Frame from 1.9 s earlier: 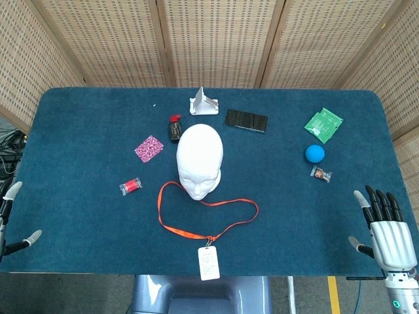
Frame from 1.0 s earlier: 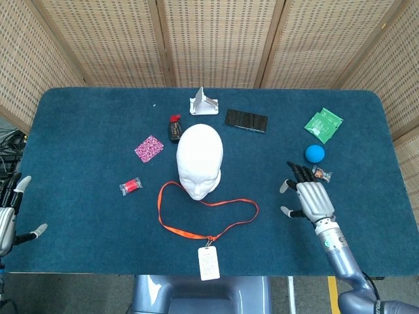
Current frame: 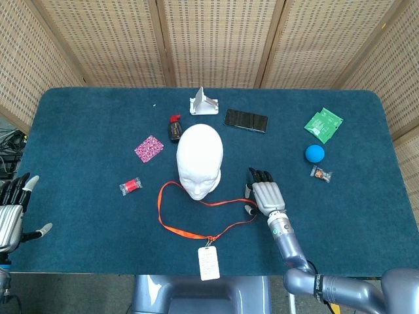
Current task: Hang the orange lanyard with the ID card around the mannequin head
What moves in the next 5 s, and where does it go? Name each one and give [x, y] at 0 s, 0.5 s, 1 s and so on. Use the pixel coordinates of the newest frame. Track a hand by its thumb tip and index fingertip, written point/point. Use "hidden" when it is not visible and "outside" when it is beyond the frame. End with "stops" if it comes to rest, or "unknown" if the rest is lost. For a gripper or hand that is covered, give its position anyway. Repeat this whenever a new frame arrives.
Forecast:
left robot hand: [51, 225]/[38, 177] [52, 224]/[39, 176] [59, 221]/[48, 173] [93, 202]/[91, 159] [145, 184]/[149, 160] [167, 186]/[171, 173] [171, 187]/[174, 178] [172, 186]/[174, 181] [171, 187]/[172, 184] [162, 195]/[164, 191] [160, 197]/[161, 192]
right robot hand: [246, 207]/[247, 198] [244, 204]/[245, 200] [244, 203]/[246, 200] [243, 203]/[246, 200] [242, 203]/[245, 201] [243, 204]/[245, 201] [244, 204]/[246, 201] [244, 204]/[246, 201] [244, 207]/[246, 203] [244, 215]/[246, 212] [243, 220]/[245, 217]

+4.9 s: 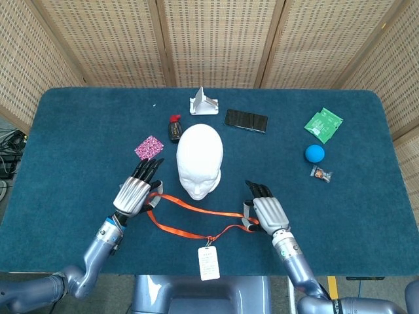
orange lanyard with ID card: [203, 237] [204, 237] [204, 237] [206, 235] [207, 231] [211, 215] [213, 192] [211, 176] [210, 166] stops
left robot hand: [160, 197]/[161, 192] [160, 198]/[162, 193] [160, 195]/[162, 191] [165, 193]/[167, 189] [166, 186]/[168, 182] [166, 172]/[167, 167] [162, 154]/[163, 149] [156, 138]/[157, 133] [153, 125]/[153, 120] [158, 123]/[158, 119] [164, 125]/[161, 101]
right robot hand: [244, 219]/[245, 216] [242, 226]/[244, 222] [244, 227]/[245, 223] [247, 222]/[249, 218] [251, 212]/[253, 208] [256, 192]/[259, 188] [257, 169]/[261, 166] [255, 150]/[259, 147] [252, 134]/[256, 131] [251, 129]/[255, 127] [250, 131]/[256, 109]

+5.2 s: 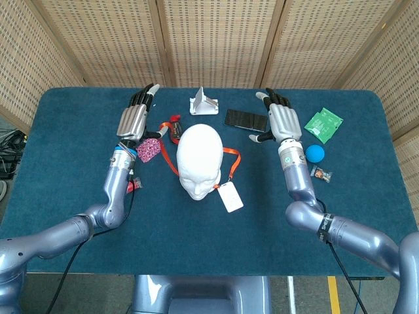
orange lanyard with ID card: [207, 170] [200, 177] [200, 177] [200, 177] [200, 177] [200, 177] [198, 180] [195, 189] [194, 195] stops
left robot hand: [166, 128]/[158, 85] [158, 133]/[149, 84] [114, 151]/[103, 101] [70, 191]/[56, 141] [56, 207]/[38, 158] [59, 207]/[43, 158] [62, 207]/[48, 158] [65, 208]/[51, 159] [65, 208]/[51, 159] [60, 211]/[43, 162] [55, 215]/[34, 167]
right robot hand: [250, 136]/[257, 94] [258, 135]/[265, 94] [296, 155]/[306, 113] [294, 190]/[289, 158] [266, 216]/[250, 194] [245, 214]/[231, 199] [238, 219]/[226, 205] [233, 236]/[221, 223] [228, 244]/[216, 232] [256, 230]/[242, 214] [297, 220]/[282, 196]

